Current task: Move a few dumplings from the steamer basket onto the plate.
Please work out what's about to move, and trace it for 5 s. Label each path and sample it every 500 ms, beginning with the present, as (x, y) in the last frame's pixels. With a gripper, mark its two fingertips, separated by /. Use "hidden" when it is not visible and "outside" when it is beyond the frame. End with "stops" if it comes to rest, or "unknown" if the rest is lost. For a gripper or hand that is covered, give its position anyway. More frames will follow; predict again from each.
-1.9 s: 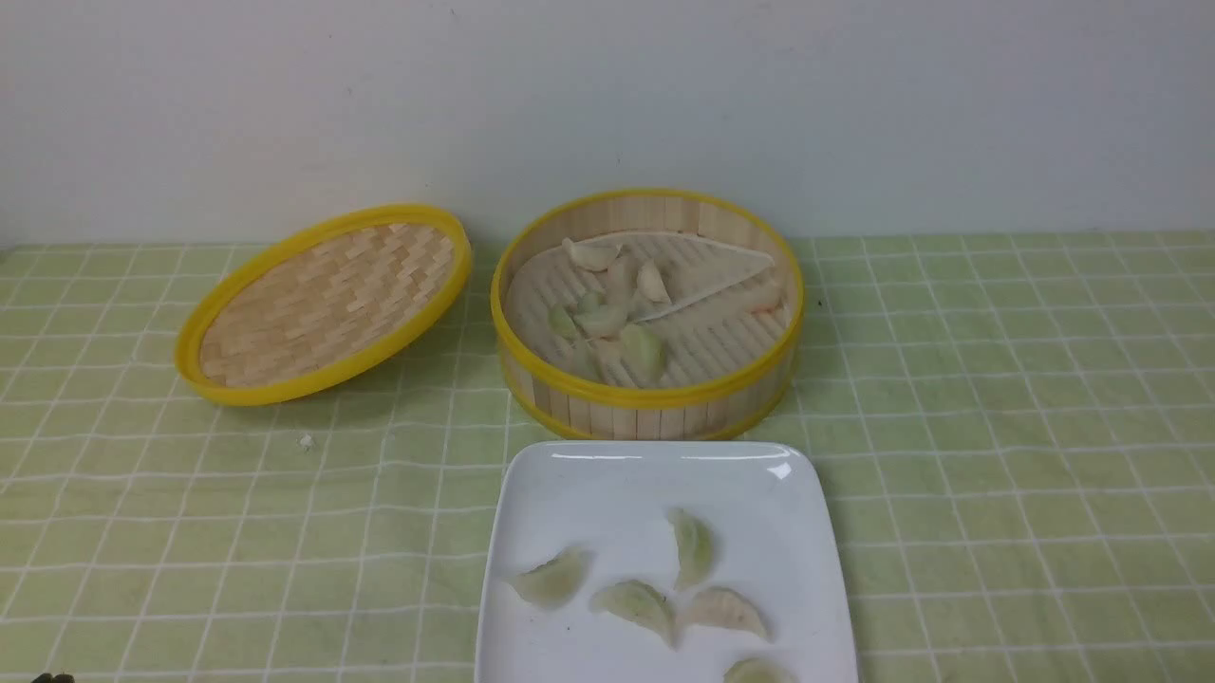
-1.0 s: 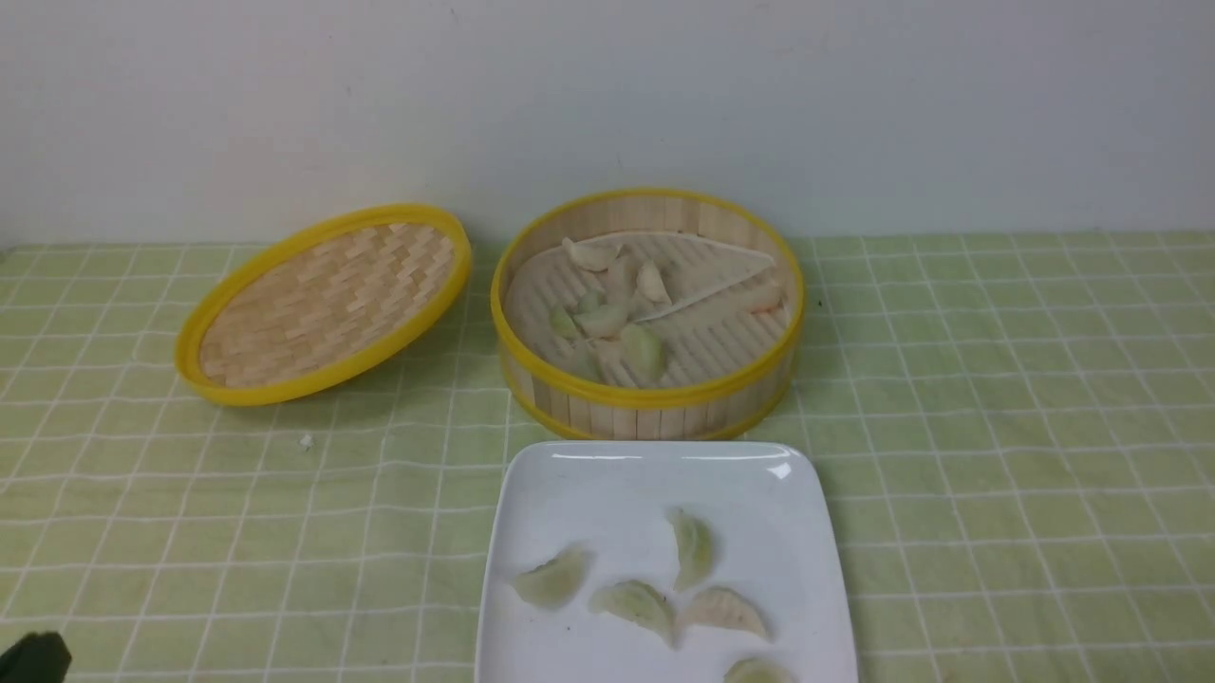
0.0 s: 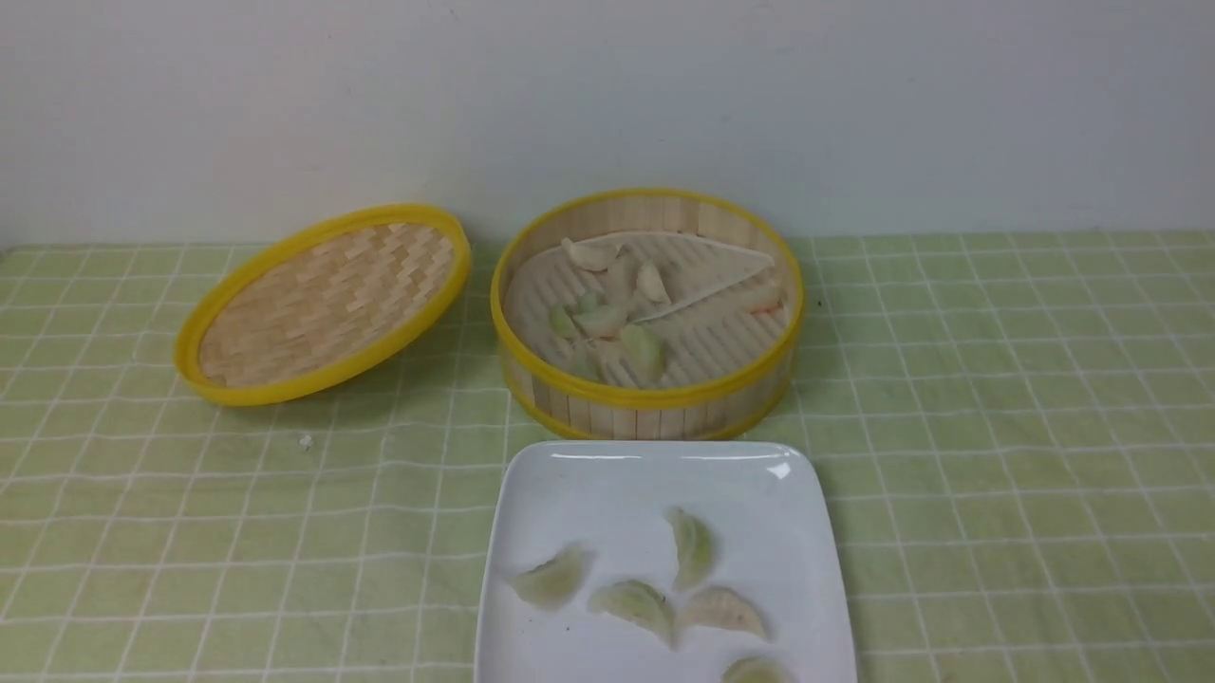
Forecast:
pale green dumpling: (583, 360) (583, 360) (583, 360) (583, 360) (583, 360) (583, 360) (583, 360) (583, 360) (588, 355) (590, 312) (581, 312)
robot's left gripper: outside (285, 430)/(285, 430) (506, 307)/(506, 307) (570, 306)/(609, 314) (573, 350)/(595, 354) (591, 204)/(591, 204) (579, 292)/(617, 297) (572, 361)/(646, 367) (595, 375)/(623, 379) (593, 297)/(610, 301) (569, 289)/(589, 293)

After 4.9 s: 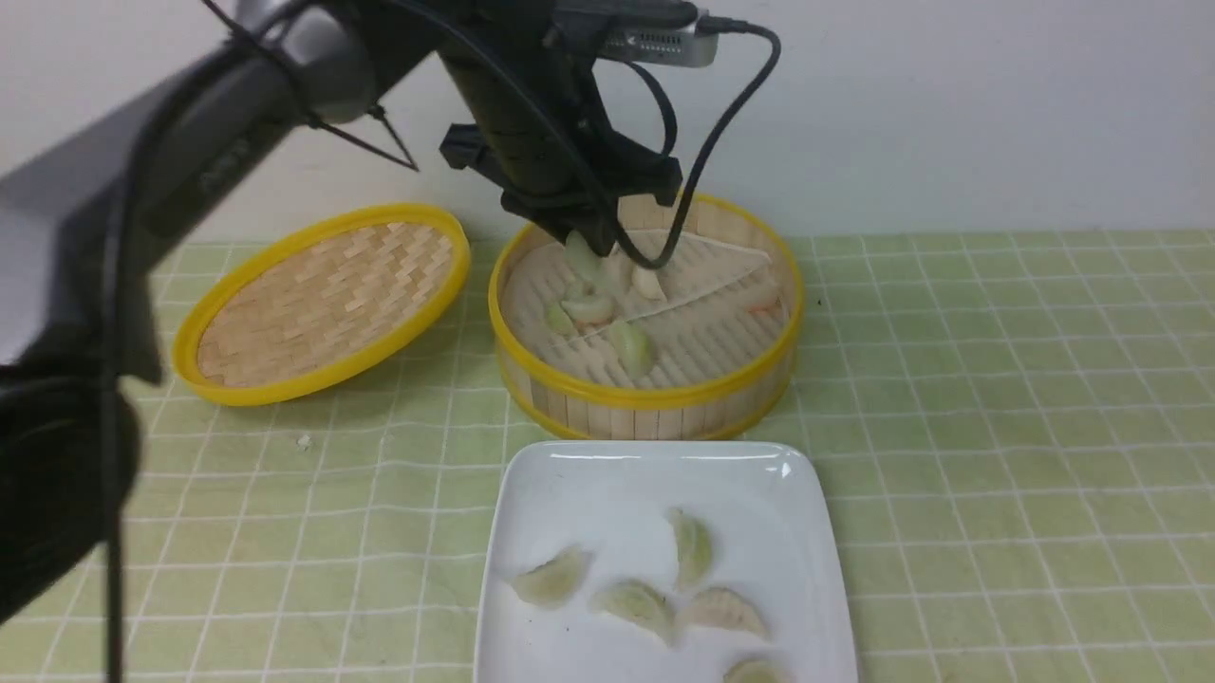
pale green dumpling: (583, 256) (574, 535) (565, 645) (560, 660) stops
green dumpling: (636, 347) (636, 347) (636, 347) (636, 347) (636, 347) (636, 347) (674, 252) (759, 437) (751, 518) (744, 526) (744, 526)
robot's left gripper: (586, 244)/(605, 248) (564, 597)/(583, 607) (556, 574)/(616, 610) (392, 407)/(392, 407) (149, 375)/(149, 375) (24, 373)/(24, 373) (23, 373)/(23, 373) (20, 378)/(20, 378) (19, 380)/(19, 380) (44, 337)/(44, 337) (115, 232)/(115, 232)
robot's right gripper: outside outside outside (926, 273)/(927, 272) (672, 272)/(697, 262) (605, 362)/(651, 334) (627, 263)/(658, 248) (738, 447)/(774, 432) (720, 497)/(778, 477) (927, 216)/(936, 214) outside

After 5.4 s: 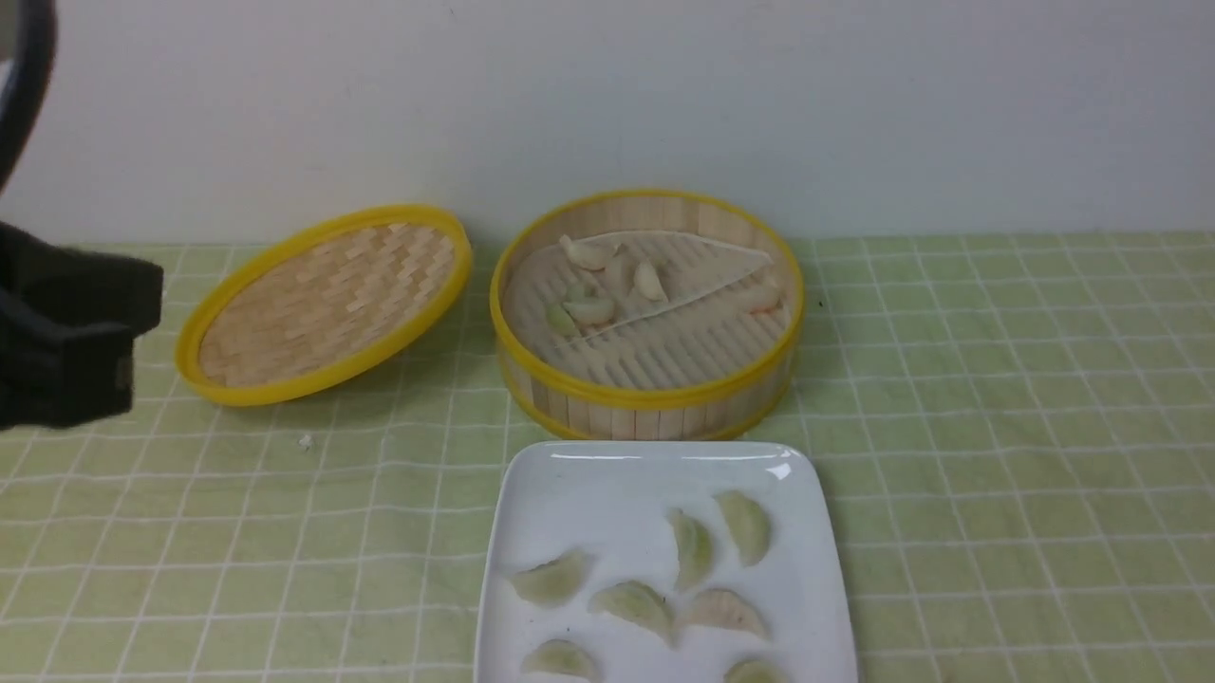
robot's left gripper: (137, 280)/(137, 280) (3, 391)/(3, 391) (18, 417)/(19, 418) (45, 642)/(45, 642) outside outside stops

